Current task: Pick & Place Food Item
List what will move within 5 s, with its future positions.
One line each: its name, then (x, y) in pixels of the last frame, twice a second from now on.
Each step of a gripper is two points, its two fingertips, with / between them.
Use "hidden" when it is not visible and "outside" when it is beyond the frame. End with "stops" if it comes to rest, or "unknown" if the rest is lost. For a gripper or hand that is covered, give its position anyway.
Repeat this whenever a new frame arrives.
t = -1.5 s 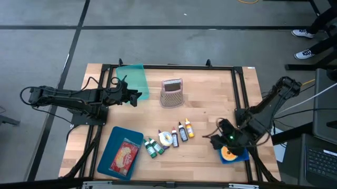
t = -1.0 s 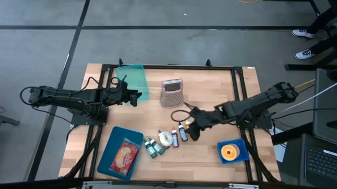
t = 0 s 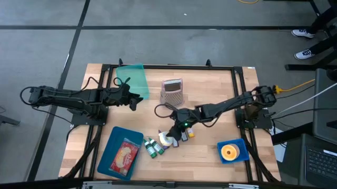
white tape roll: (166, 139) (166, 139) (166, 139) (161, 135) (157, 125) hidden (203, 125) hidden (229, 149) stops
black food coloring bottle: (182, 132) (182, 132) (182, 132) (187, 134) (190, 135) stops
yellow food coloring bottle: (189, 128) (189, 128) (189, 128) (194, 128) (197, 128) stops
robot's right gripper: (166, 136)/(169, 133) (166, 138)/(168, 135) (164, 142)/(167, 139) (159, 138)/(159, 138) (158, 121)/(158, 121) (186, 108)/(186, 108) (212, 139)/(212, 139) (220, 151)/(220, 151) (222, 151)/(222, 151) (226, 153)/(226, 153) (225, 155)/(227, 154)

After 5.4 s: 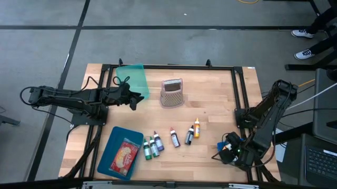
robot's left gripper: (142, 94)/(144, 97) (141, 93)/(144, 96) (141, 90)/(144, 93) (142, 90)/(145, 93) (145, 81)/(147, 84) (140, 68)/(142, 72) (132, 80)/(136, 83) (143, 99)/(148, 100) (157, 124)/(161, 126) (152, 144)/(152, 144) (146, 149)/(146, 149)
robot's right gripper: (225, 156)/(231, 153) (226, 152)/(232, 149) (226, 153)/(232, 150) (221, 154)/(228, 152) (210, 143)/(216, 141) (185, 106)/(191, 103) (179, 97)/(184, 94) (178, 102)/(182, 96) (179, 108)/(181, 100) (179, 108)/(181, 101) (178, 104)/(180, 97)

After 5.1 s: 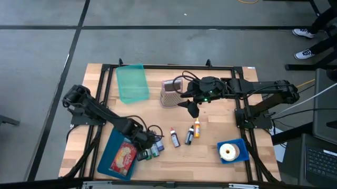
green food coloring bottle: (147, 150) (147, 150) (147, 150) (147, 150) (147, 150) (147, 150) (147, 150) (147, 150) (145, 146) (136, 121) (127, 96)
dark teal bin: (121, 153) (113, 153) (110, 152) stops
red food packet: (124, 157) (117, 157) (114, 156) stops
robot's left gripper: (144, 150)/(144, 150) (136, 150)/(136, 150) (130, 146)/(130, 146) (145, 139)/(145, 140) (149, 138)/(155, 139) (144, 141)/(151, 141) (144, 143)/(151, 143) (142, 145)/(149, 144) (147, 144)/(150, 144) (148, 119)/(152, 119) (132, 90)/(134, 92)
robot's right gripper: (178, 104)/(180, 97) (178, 104)/(180, 97) (178, 105)/(180, 97) (178, 105)/(180, 98) (179, 108)/(179, 100) (180, 110)/(180, 102) (181, 110)/(181, 102) (181, 111)/(181, 103) (182, 111)/(182, 103) (181, 108)/(181, 100) (180, 100)/(181, 92)

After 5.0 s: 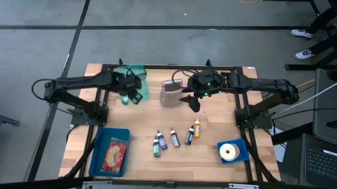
green food coloring bottle: (127, 96) (123, 80) (127, 72) (132, 71) stops
robot's left gripper: (132, 90)/(134, 92) (126, 74)/(128, 77) (133, 69)/(133, 72) (135, 65)/(135, 71) (139, 59)/(141, 65) (149, 81)/(155, 83) (151, 98)/(157, 100) (153, 117)/(160, 117) (157, 139)/(164, 139) (153, 142)/(160, 141) (151, 143)/(158, 142)
robot's right gripper: (180, 100)/(181, 92) (177, 88)/(180, 82) (177, 86)/(181, 80) (177, 86)/(181, 81) (177, 87)/(181, 82) (177, 90)/(180, 84) (180, 96)/(181, 89) (181, 98)/(181, 91) (182, 100)/(182, 93) (182, 102)/(182, 95) (182, 103)/(182, 96)

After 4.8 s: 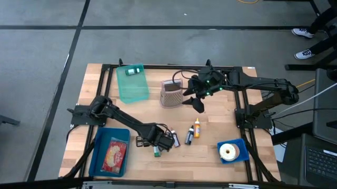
green food coloring bottle: (156, 147) (156, 148) (156, 150) hidden hidden hidden (125, 64) (131, 67) (135, 70) stops
robot's left gripper: (151, 142)/(158, 141) (151, 142)/(158, 141) (154, 144)/(158, 144) (151, 132)/(155, 131) (134, 98)/(138, 99) (124, 65)/(127, 68) (129, 60)/(130, 64) (140, 70)/(140, 73) (137, 69)/(137, 72) (138, 69)/(139, 72) (140, 70)/(141, 73)
robot's right gripper: (182, 103)/(182, 96) (182, 104)/(183, 96) (183, 104)/(183, 96) (183, 103)/(183, 96) (181, 98)/(182, 91) (180, 89)/(184, 83) (180, 84)/(184, 79) stops

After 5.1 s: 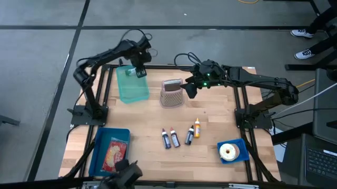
green food coloring bottle: (134, 70) (132, 77) (132, 81) (133, 79) (134, 78) stops
robot's left gripper: (141, 68)/(142, 71) (138, 70)/(139, 74) (137, 76)/(138, 80) (138, 77)/(138, 80) (137, 75)/(137, 78) (141, 70)/(142, 76) (152, 72)/(155, 76) (154, 93)/(161, 96) (160, 115)/(167, 115) (166, 132)/(173, 131) (165, 138)/(172, 137)
robot's right gripper: (181, 86)/(185, 81) (181, 85)/(185, 80) (181, 83)/(185, 78) (181, 82)/(186, 78) (181, 82)/(186, 78) (181, 82)/(186, 78) (181, 83)/(185, 79) (181, 86)/(184, 80) (182, 92)/(183, 85) (183, 95)/(184, 89) (184, 96)/(185, 89)

